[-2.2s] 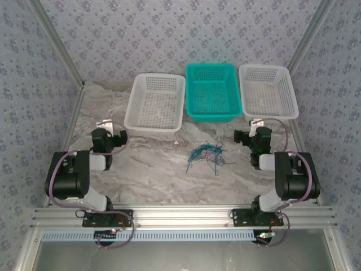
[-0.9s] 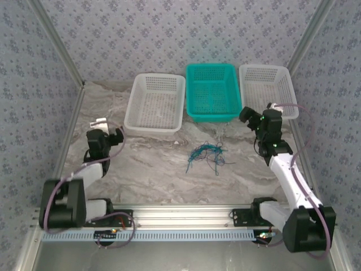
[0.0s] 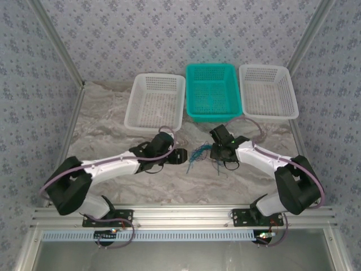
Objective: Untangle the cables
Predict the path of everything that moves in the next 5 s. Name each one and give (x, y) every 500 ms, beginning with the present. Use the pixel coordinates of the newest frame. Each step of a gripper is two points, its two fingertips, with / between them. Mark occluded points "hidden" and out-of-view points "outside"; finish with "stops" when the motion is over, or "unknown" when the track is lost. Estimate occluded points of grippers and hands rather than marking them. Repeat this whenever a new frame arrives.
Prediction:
blue cable: (201, 153) (202, 154) (204, 154) (206, 155) (207, 157) (202, 158) (188, 153) (184, 146) (193, 143) (203, 139) (205, 139)
blue cable: (205, 153) (206, 154) (208, 155) (210, 156) (213, 158) (208, 160) (195, 157) (191, 153) (199, 152) (207, 150) (208, 149)
teal cables: (205, 153) (206, 154) (209, 154) (213, 155) (215, 158) (211, 160) (196, 156) (192, 152) (200, 150) (209, 149) (211, 148)
purple cables: (212, 156) (212, 156) (215, 157) (218, 158) (222, 162) (220, 166) (207, 166) (200, 163) (206, 164) (212, 165) (213, 164)
robot's left gripper: (174, 154)/(185, 154) (184, 155)/(191, 155) (187, 158)/(193, 156) (195, 157)/(195, 157) (174, 143)/(174, 143) (175, 142)/(175, 142) (167, 136)/(167, 136) (149, 125)/(149, 125) (116, 118)/(116, 118) (140, 122)/(144, 120) (173, 134)/(181, 120)
robot's right gripper: (215, 153)/(223, 155) (217, 154)/(217, 154) (216, 154)/(217, 154) (219, 156)/(219, 156) (242, 167)/(243, 168) (210, 147)/(229, 143) (196, 160)/(210, 147) (194, 152)/(195, 151) (216, 149)/(217, 149) (219, 153)/(221, 152) (205, 152)/(207, 151)

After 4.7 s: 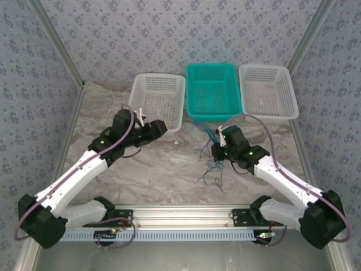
blue cable: (206, 138) (204, 139) (201, 141) (201, 138) (201, 135) (201, 133) (177, 95) (172, 104) (167, 113) (164, 120) (164, 120)
blue cable: (210, 149) (207, 149) (204, 148) (205, 147) (206, 145) (207, 146) (220, 154) (220, 154) (220, 153) (220, 152) (219, 146)
teal cables: (212, 148) (210, 148) (208, 148) (208, 147) (209, 145) (210, 145) (222, 156) (223, 156) (224, 156) (225, 155) (222, 150)
purple cables: (214, 165) (212, 164) (209, 162) (210, 160) (210, 158) (210, 159) (222, 170) (221, 169) (221, 169) (221, 168) (218, 163)
robot's left gripper: (159, 131)/(166, 126) (184, 133)/(188, 116) (186, 131)/(189, 113) (174, 129)/(179, 110) (198, 134)/(200, 116) (198, 113)/(198, 113) (185, 90)/(185, 90) (173, 87)/(173, 87) (156, 90)/(164, 87) (147, 87)/(161, 85) (154, 108)/(166, 105)
robot's right gripper: (213, 149)/(215, 149) (204, 153)/(205, 152) (206, 147)/(208, 146) (210, 144)/(211, 143) (209, 141)/(210, 140) (210, 143)/(211, 143) (225, 161)/(230, 162) (220, 144)/(234, 149) (225, 145)/(240, 151) (224, 149)/(238, 155) (228, 152)/(228, 152)

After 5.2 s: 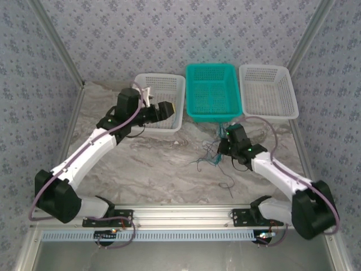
blue cable: (217, 143) (209, 127) (208, 122) (208, 120) (207, 125) (180, 127) (179, 133) (181, 127) (179, 121) (175, 118) (166, 110)
teal cables: (219, 148) (210, 139) (209, 135) (210, 134) (210, 138) (183, 136) (182, 143) (185, 138) (198, 137) (220, 141) (230, 143)
purple cables: (214, 160) (205, 152) (203, 146) (204, 142) (206, 147) (188, 143) (185, 151) (188, 143) (197, 136) (209, 134) (218, 136)
robot's left gripper: (163, 112)/(174, 108) (180, 120)/(189, 114) (191, 126)/(196, 114) (196, 116)/(196, 116) (192, 112)/(192, 112) (184, 100)/(184, 100) (185, 102)/(185, 102) (182, 100)/(182, 100) (166, 97)/(166, 97) (138, 91)/(138, 91) (111, 79)/(111, 79)
robot's right gripper: (223, 145)/(223, 145) (215, 132)/(215, 132) (215, 123)/(215, 123) (213, 122)/(213, 122) (226, 139)/(229, 139) (237, 154)/(246, 160) (190, 133)/(202, 132) (184, 146)/(187, 145) (204, 150)/(204, 150) (228, 158)/(228, 158) (233, 160)/(233, 160)

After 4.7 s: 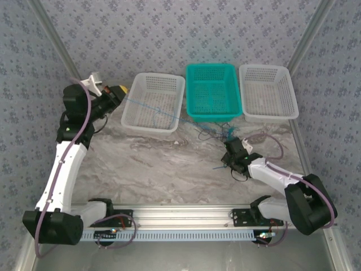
blue cable: (173, 116) (161, 105) (148, 97) (141, 95) (156, 99) (156, 98) (165, 109) (182, 131) (191, 135) (196, 134) (206, 129)
teal cables: (228, 142) (231, 144) (230, 145) (224, 145) (220, 144) (221, 146) (210, 145) (202, 140) (199, 139) stops
purple cables: (214, 133) (221, 137) (222, 140) (213, 140) (208, 137) (209, 137) (201, 137) (206, 135) stops
robot's left gripper: (125, 89)/(125, 89) (106, 67)/(106, 67) (82, 53)/(82, 53) (67, 42)/(67, 42) (113, 47)/(113, 47) (113, 49)/(113, 49) (111, 50)/(111, 50) (133, 89)/(140, 83) (167, 124)/(176, 126) (190, 132)/(198, 143) (198, 133)/(198, 133)
robot's right gripper: (231, 159)/(231, 159) (234, 160)/(234, 160) (237, 160)/(237, 161) (235, 158)/(235, 158) (212, 138)/(230, 139) (197, 119)/(206, 114) (203, 115)/(203, 115) (205, 114)/(206, 114) (199, 115)/(200, 115) (192, 115)/(192, 115) (205, 107)/(205, 107)

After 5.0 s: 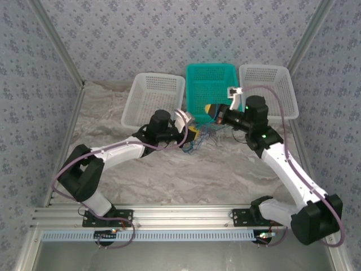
blue cable: (206, 129) (220, 128) (224, 132) (240, 128) (223, 148) (200, 146) (189, 146) (188, 158) (187, 165) stops
teal cables: (197, 138) (200, 137) (190, 148) (177, 152) (170, 156) (169, 156) (170, 154) stops
purple cables: (208, 136) (208, 134) (197, 146) (187, 146) (181, 149) (180, 149) (179, 147) (177, 147) stops
robot's left gripper: (198, 133)/(198, 133) (197, 133)/(197, 133) (189, 142)/(189, 142) (176, 145)/(176, 145) (169, 149)/(169, 149) (172, 146)/(172, 146) (173, 144)/(173, 144) (170, 143)/(171, 143) (173, 142)/(173, 142) stops
robot's right gripper: (206, 107)/(206, 107) (239, 115)/(239, 116) (254, 121)/(254, 121) (275, 121)/(275, 122) (255, 125)/(255, 125) (219, 125)/(235, 130) (197, 138)/(199, 137) (196, 148)/(204, 145) (181, 145)/(186, 138) (179, 140)/(182, 135) (178, 137)/(178, 137)

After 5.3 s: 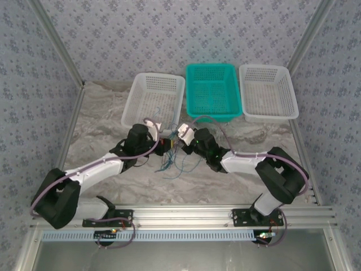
blue cable: (187, 165) (195, 168) (204, 171) (218, 132) (235, 82) (207, 39) (174, 51) (159, 97) (150, 115) stops
teal cables: (170, 152) (168, 150) (166, 147) (164, 153) (163, 162) (166, 173) (168, 178) stops
purple cables: (174, 147) (175, 146) (176, 144) (174, 150) (171, 158) (173, 167) (175, 171) stops
robot's left gripper: (171, 142)/(172, 142) (163, 133)/(163, 133) (159, 136)/(159, 136) (173, 149)/(173, 149) (159, 149)/(159, 149) (164, 164)/(164, 164) (153, 149)/(169, 156) (128, 144)/(147, 144) (123, 148)/(140, 143) (142, 159)/(156, 157) (155, 170)/(165, 170)
robot's right gripper: (181, 134)/(181, 134) (202, 132)/(203, 132) (237, 137)/(238, 137) (227, 132)/(227, 132) (251, 56)/(251, 56) outside outside (146, 71)/(147, 71) (150, 88)/(168, 83) (192, 123)/(209, 116) (183, 166)/(200, 163)

